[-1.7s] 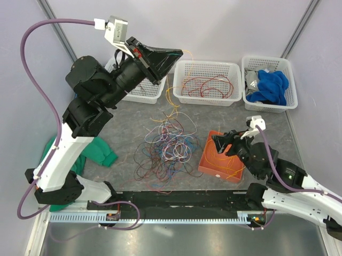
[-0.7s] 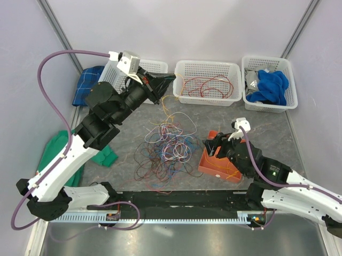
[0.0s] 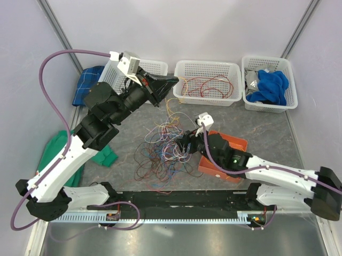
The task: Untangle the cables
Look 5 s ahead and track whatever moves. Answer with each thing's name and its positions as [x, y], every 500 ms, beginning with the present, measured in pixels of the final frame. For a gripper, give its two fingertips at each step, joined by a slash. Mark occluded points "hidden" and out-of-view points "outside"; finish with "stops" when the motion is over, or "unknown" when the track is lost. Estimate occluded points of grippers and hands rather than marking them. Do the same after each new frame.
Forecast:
yellow cable: [174, 105] [172, 102] [156, 67] [139, 28] [168, 96] [167, 98] [222, 135] [225, 147] [225, 159] [221, 155] [221, 155]
robot's left gripper: [178, 78]/[178, 78] [171, 78]/[171, 78] [158, 60]/[158, 60] [131, 15]/[131, 15] [160, 68]/[160, 68] [164, 70]/[164, 70] [227, 112]/[227, 112] [233, 131]/[233, 131] [223, 139]/[236, 147] [175, 132]/[191, 138] [168, 147]/[185, 147]
robot's right gripper: [176, 139]/[186, 134] [175, 130]/[181, 127] [189, 129]/[189, 129] [192, 149]/[192, 149] [179, 135]/[182, 134] [194, 125]/[203, 123] [244, 112]/[253, 113] [248, 119]/[258, 121] [242, 121]/[251, 122] [233, 127]/[242, 128] [223, 130]/[233, 131]

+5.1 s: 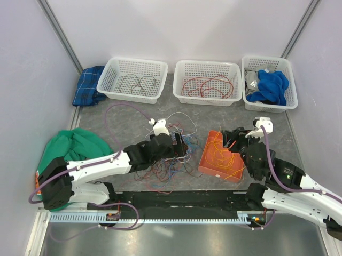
dark brown cable: [152, 157] [152, 157] [150, 152] [149, 146] [151, 145] [151, 146] [151, 148] [155, 144] [155, 144] [153, 145] [154, 118]
robot's left gripper: [170, 148]/[186, 147] [178, 140]/[178, 140] [167, 115]/[167, 115] [159, 91]/[159, 91] [167, 92]/[167, 92] [162, 94]/[162, 94] [123, 109]/[139, 108] [145, 122]/[160, 130] [162, 124]/[175, 132] [165, 117]/[165, 117] [144, 59]/[144, 59]
robot's right gripper: [223, 130]/[232, 131] [221, 132]/[230, 132] [218, 132]/[227, 132] [180, 141]/[191, 136] [152, 145]/[163, 137] [141, 131]/[143, 130] [162, 102]/[162, 102] [175, 98]/[175, 98] [174, 100]/[174, 100] [180, 104]/[193, 99] [202, 117]/[220, 112]

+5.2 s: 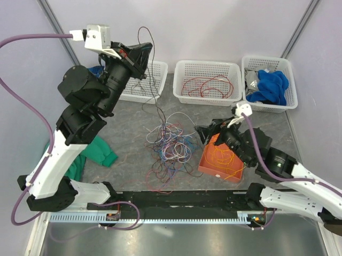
dark brown cable: [155, 101] [156, 95] [160, 92] [149, 89] [139, 87] [138, 75] [144, 64] [148, 62] [150, 64] [139, 66] [139, 80]
robot's left gripper: [151, 43]/[151, 43] [155, 40]/[155, 40] [162, 47]/[162, 47] [146, 29]/[146, 29] [121, 9]/[121, 9] [140, 15]/[140, 15] [145, 19]/[145, 19] outside [147, 0]/[147, 0] [135, 24]/[135, 24] [129, 47]/[144, 41]
robot's right gripper: [195, 126]/[212, 120] [167, 127]/[180, 120] [160, 119]/[162, 118] [170, 139]/[173, 138] [169, 140]/[178, 136] [148, 132]/[157, 125] [153, 128]/[153, 128] [183, 149]/[183, 149] [185, 153]/[185, 153] [176, 145]/[176, 145] [175, 148]/[175, 148]

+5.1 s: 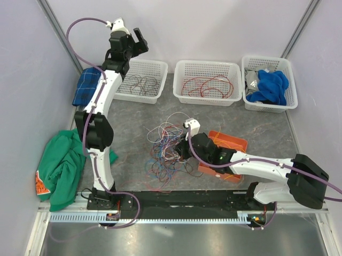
dark brown cable: [167, 155] [172, 141] [177, 133] [176, 134] [171, 130] [163, 108] [153, 66] [157, 51] [139, 54] [137, 63] [140, 81]
robot's left gripper: [130, 48]/[146, 42] [129, 82]/[147, 84] [156, 114]/[168, 124] [167, 118]/[177, 133] [177, 111]/[177, 111] [160, 80]/[160, 80] [146, 20]/[146, 20] outside [122, 10]/[122, 10] [120, 28]/[120, 28] [114, 40]/[130, 34]
robot's right gripper: [175, 147]/[175, 147] [177, 121]/[177, 121] [183, 109]/[183, 109] [182, 109]/[182, 109] [183, 113]/[192, 108] [198, 122]/[209, 117] [191, 138]/[202, 133] [187, 141]/[198, 136] [188, 135]/[200, 130] [187, 129]/[200, 125] [194, 126]/[206, 123]

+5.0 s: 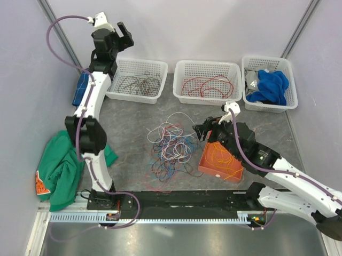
red cable: [164, 159] [164, 159] [164, 159] [164, 159] [163, 160] [162, 162] [161, 163] [165, 158] [178, 140] [183, 133] [181, 135]
white cables: [173, 141] [173, 141] [173, 141] [173, 141] [172, 143] [167, 147] [166, 148] [168, 147] [175, 144] stops
blue cable: [169, 155] [169, 155] [169, 155] [170, 156] [169, 157] [166, 159] [165, 160] [166, 159] [172, 154] [174, 152] [174, 153]
robot's left gripper: [113, 40]/[130, 34] [156, 79]/[173, 79] [162, 136]/[179, 135] [163, 148]/[170, 147] [165, 139]/[165, 139] [157, 155]/[157, 155] [156, 156]/[156, 156] [150, 155]/[160, 153] [149, 139]/[163, 137] [170, 120]/[180, 126] [188, 120]/[192, 124]
robot's right gripper: [194, 126]/[206, 123] [204, 128]/[215, 126] [204, 136]/[215, 135] [202, 140]/[213, 138] [193, 134]/[205, 133] [172, 131]/[182, 129] [171, 125]/[179, 123] [181, 108]/[181, 108] [201, 93]/[201, 93] [197, 103]/[197, 103] [192, 108]/[192, 108]

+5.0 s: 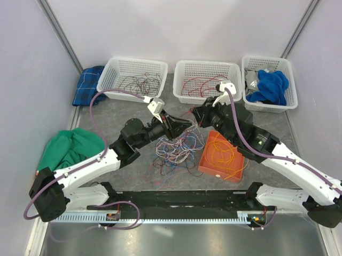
red cable: [181, 135] [178, 122] [178, 112] [176, 109] [183, 101] [197, 91] [189, 104] [182, 108] [182, 106] [190, 95] [205, 79]
blue cable: [174, 153] [174, 152] [173, 151] [173, 151] [175, 147] [176, 143] [175, 147] [175, 149] [175, 150] [174, 152] [169, 156]
robot's left gripper: [190, 121]/[191, 122] [178, 88]/[178, 88] [174, 68]/[174, 68] [175, 70]/[175, 70] [153, 95]/[166, 102] [160, 126]/[173, 132] [156, 118]/[166, 128] [174, 119]/[182, 131] [191, 125]/[193, 129] [171, 139]/[171, 139] [149, 160]/[149, 160]
robot's right gripper: [192, 108]/[193, 108] [199, 117]/[212, 115] [190, 119]/[200, 115] [171, 116]/[178, 113] [178, 94]/[178, 94] [199, 61]/[199, 61] [188, 82]/[188, 82] [183, 95]/[183, 95] [182, 94]/[182, 94] [192, 80]/[192, 80] [207, 50]/[207, 50]

